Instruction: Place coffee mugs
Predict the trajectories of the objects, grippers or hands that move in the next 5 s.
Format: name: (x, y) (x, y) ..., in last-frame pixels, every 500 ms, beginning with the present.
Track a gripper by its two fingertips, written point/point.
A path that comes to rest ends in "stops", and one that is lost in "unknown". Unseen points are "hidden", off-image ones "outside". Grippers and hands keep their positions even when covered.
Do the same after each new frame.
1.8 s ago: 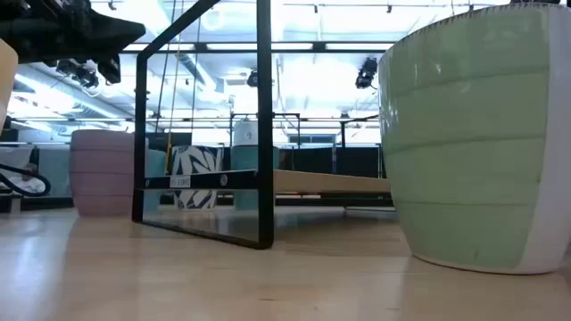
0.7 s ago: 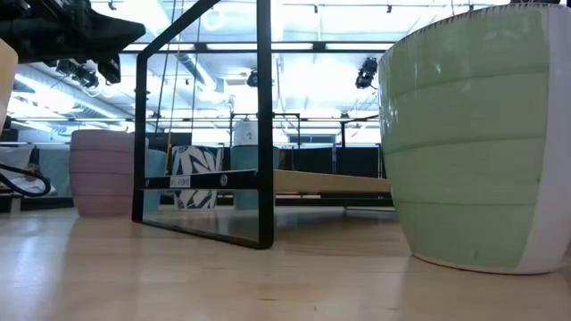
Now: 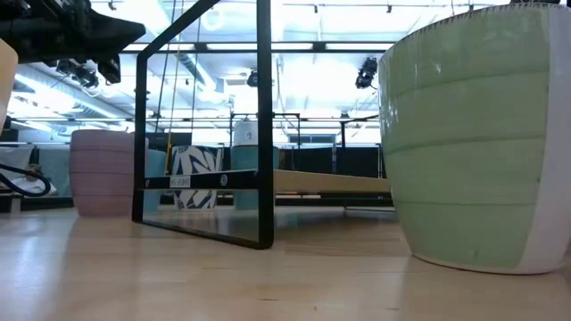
robot's left gripper: (146, 31)/(146, 30) (146, 31)/(146, 30) (146, 25)/(145, 24) (143, 13)/(143, 13) (145, 17)/(144, 16) (143, 10)/(143, 9) (153, 31)/(148, 17) (171, 25)/(168, 11) (183, 31)/(180, 11) (178, 38)/(176, 18) (182, 31)/(180, 10)
robot's right gripper: (445, 41)/(445, 41) (445, 41)/(445, 41) (445, 38)/(445, 38) (448, 18)/(448, 18) (441, 7)/(441, 7) (425, 41)/(425, 41) (428, 40)/(423, 47) (497, 52)/(477, 61) (558, 80)/(508, 96) (539, 123)/(518, 126) (488, 106)/(481, 106)

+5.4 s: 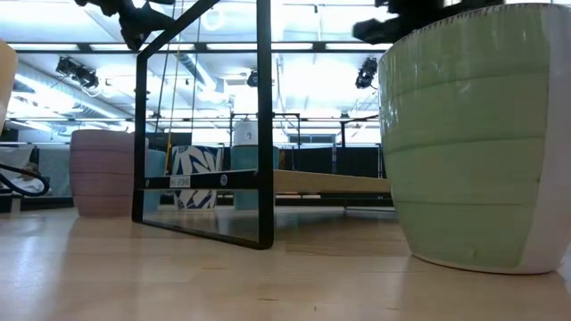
robot's left gripper: (181, 26)/(176, 4) (179, 30)/(175, 9) (180, 34)/(176, 15) (180, 34)/(177, 15) (180, 34)/(177, 15) (179, 35)/(176, 16) (196, 66)/(196, 50) (198, 64)/(198, 51) (194, 49)/(193, 35) (186, 55)/(183, 39) (186, 54)/(184, 35)
robot's right gripper: (414, 80)/(410, 80) (382, 107)/(378, 107) (386, 117)/(382, 117) (391, 129)/(388, 129) (390, 131)/(384, 131) (389, 128)/(379, 128) (391, 100)/(378, 102) (330, 86)/(323, 85) (298, 99)/(293, 99) (284, 98)/(279, 97) (261, 126)/(257, 124)

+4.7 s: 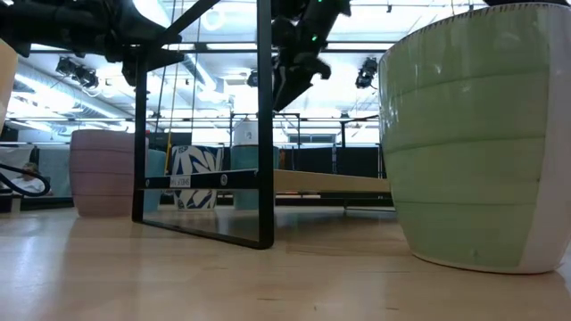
teal mug with white handle: (255, 177) (255, 177) (255, 177) (263, 177) (285, 146) (314, 132) (330, 146) (336, 147) (341, 148) stops
robot's right gripper: (274, 107)/(270, 105) (256, 129)/(252, 128) (265, 153)/(261, 153) (276, 156)/(275, 156) (297, 116)/(296, 116) (330, 106)/(329, 106) (350, 123)/(348, 124) (361, 126)/(359, 126) (369, 127)/(364, 128) (363, 101)/(357, 103) (307, 106)/(306, 106)

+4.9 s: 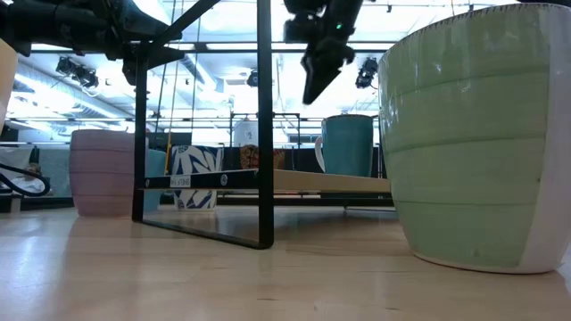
light green ribbed mug: (484, 138) (484, 138) (484, 138) (484, 138) (484, 138) (484, 138) (484, 138) (481, 142) (479, 129) (456, 73) (398, 98)
robot's left gripper: (186, 54)/(184, 36) (186, 55)/(184, 37) (186, 55)/(184, 37) (186, 55)/(183, 37) (187, 41)/(184, 24) (184, 30)/(186, 18) (185, 30)/(186, 16) (185, 39)/(186, 21) (186, 43)/(187, 25) (185, 38)/(186, 20) (185, 34)/(186, 16)
robot's right gripper: (308, 100)/(306, 100) (315, 120)/(314, 120) (310, 112)/(309, 113) (325, 74)/(320, 78) outside/(341, 29) outside/(365, 39) (432, 27)/(386, 60) (436, 91)/(397, 104) (416, 98)/(415, 98) (402, 48)/(401, 49) (360, 76)/(359, 76)

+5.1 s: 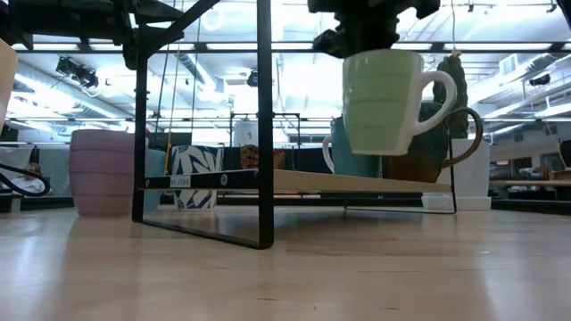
light green ribbed mug: (391, 102) (389, 123) (391, 136) stops
robot's left gripper: (185, 34)/(186, 17) (185, 34)/(186, 17) (185, 35)/(186, 17) (185, 35)/(186, 17) (185, 35)/(186, 17) (186, 45)/(187, 27) (186, 50)/(187, 31) (186, 47)/(187, 28) (185, 43)/(187, 25) (185, 36)/(186, 17) (188, 48)/(191, 28)
robot's right gripper: (358, 80)/(357, 80) (357, 102)/(355, 103) (361, 115)/(359, 115) (365, 118)/(363, 118) (369, 115)/(360, 118) (356, 76)/(347, 79) (328, 56)/(324, 61) (289, 46)/(286, 51) (263, 61)/(260, 64) (286, 38)/(283, 35) outside

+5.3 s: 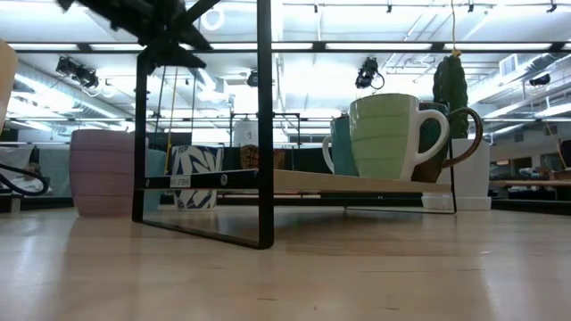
blue and white patterned mug: (196, 177) (196, 177) (196, 177) (196, 177) (211, 170) (248, 147) (279, 135) (300, 138) (312, 142) stops
robot's left gripper: (207, 68)/(214, 54) (206, 108)/(209, 104) (206, 141)/(203, 142) (192, 169)/(188, 171) (215, 162)/(215, 162) (256, 136)/(257, 136) (291, 119)/(293, 119) (326, 113)/(328, 111) (333, 129)/(336, 127) stops

